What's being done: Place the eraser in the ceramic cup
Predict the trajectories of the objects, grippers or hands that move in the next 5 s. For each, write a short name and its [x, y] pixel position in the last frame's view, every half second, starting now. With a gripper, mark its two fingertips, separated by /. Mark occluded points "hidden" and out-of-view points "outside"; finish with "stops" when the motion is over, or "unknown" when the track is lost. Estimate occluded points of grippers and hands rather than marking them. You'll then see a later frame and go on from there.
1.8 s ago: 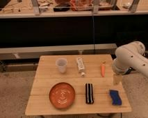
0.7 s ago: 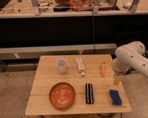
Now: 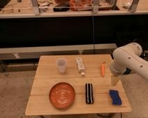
robot's right gripper: [113, 86]/[108, 69] [105, 88]/[99, 71] [101, 89]/[94, 73] [97, 91]/[90, 76] [96, 93]/[88, 79] [96, 95]/[86, 82] [96, 97]/[84, 85] [97, 99]/[84, 88] [98, 99]/[85, 89] [99, 100]/[85, 91] [99, 101]/[85, 92]

